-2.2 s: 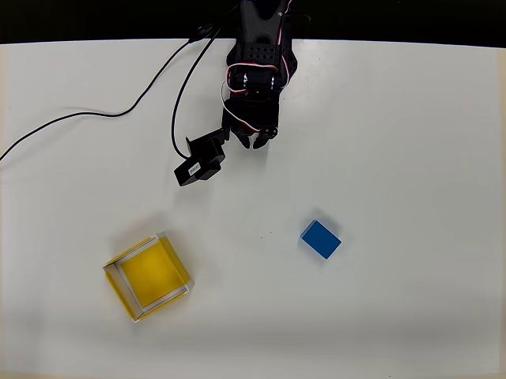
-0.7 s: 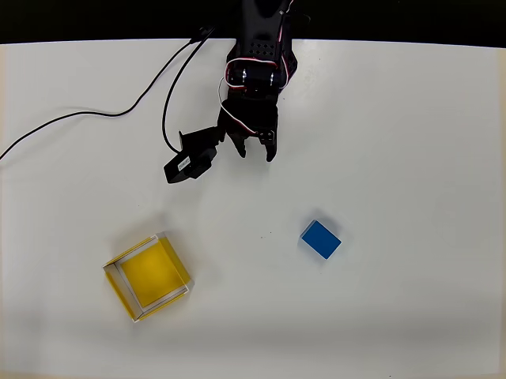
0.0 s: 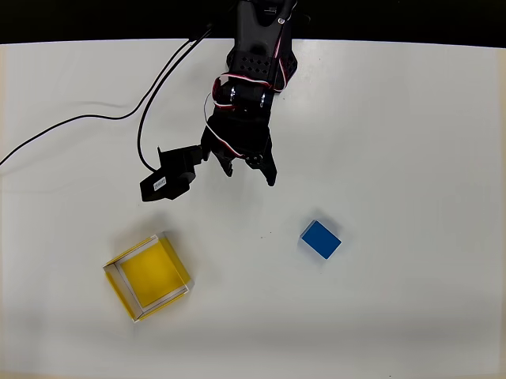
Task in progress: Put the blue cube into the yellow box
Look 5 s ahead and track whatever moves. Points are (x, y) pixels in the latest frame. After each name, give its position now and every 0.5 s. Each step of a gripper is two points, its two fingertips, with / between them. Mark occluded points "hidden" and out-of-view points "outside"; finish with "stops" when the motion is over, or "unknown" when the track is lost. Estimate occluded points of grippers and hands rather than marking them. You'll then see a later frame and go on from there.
gripper: (232, 177)/(265, 186) (250, 195)/(281, 202) (288, 193)/(322, 197) (270, 209)/(311, 217) (273, 224)/(314, 234) (296, 236)/(338, 244) (314, 233)/(359, 239) (321, 233)/(368, 239) (318, 225)/(360, 231) (295, 230)/(335, 240) (294, 229)/(340, 242)

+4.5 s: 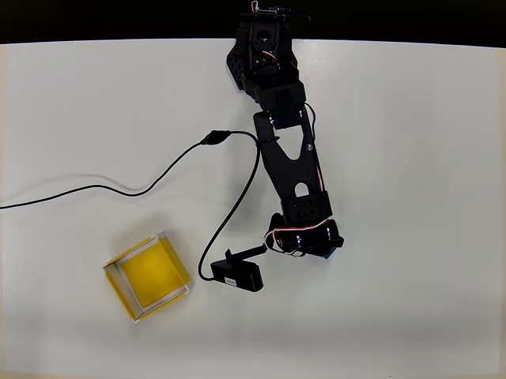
blue cube: (320, 239) (320, 239) (320, 239) hidden hidden hidden hidden (284, 221) (235, 192) (187, 163) (189, 194)
gripper: (295, 230)/(335, 240) (294, 229)/(340, 242) (293, 228)/(342, 242) (299, 231)/(329, 239) (303, 233)/(333, 240) (302, 231)/(333, 240) (299, 227)/(331, 237) (271, 209)/(304, 223) (233, 175)/(265, 193) (181, 144)/(206, 169) (174, 158)/(197, 185)

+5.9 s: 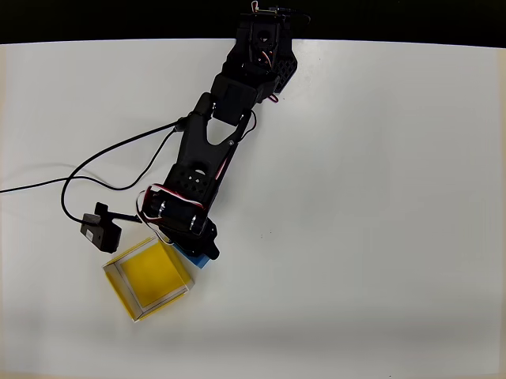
blue cube: (192, 249) (205, 279) (216, 297) (230, 306) (212, 302) (137, 275) (134, 269) (145, 269) (155, 274) (159, 280) (159, 280)
gripper: (185, 229)/(211, 253) (192, 263)/(221, 285) (201, 286)/(234, 305) (215, 292)/(249, 308) (202, 289)/(235, 306) (127, 257)/(155, 281) (124, 250)/(148, 276) (139, 250)/(162, 274) (146, 249)/(173, 277) (147, 245)/(183, 281) (150, 241)/(181, 273)

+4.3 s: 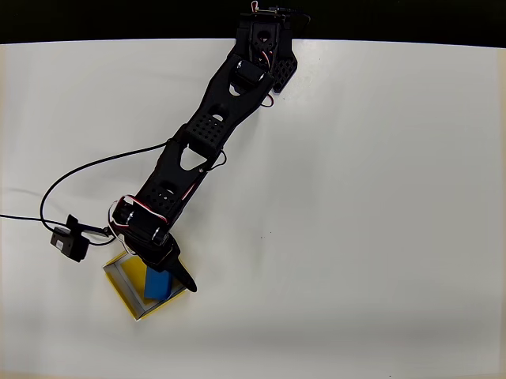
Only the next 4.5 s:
gripper: (146, 245)/(190, 290) (148, 243)/(191, 286) (173, 223)/(192, 241) (235, 150)/(249, 158) (246, 152)/(267, 158) (247, 160)/(271, 165) (261, 165)/(271, 166) (262, 149)/(268, 149) (254, 149)/(267, 152) (254, 149)/(267, 152)

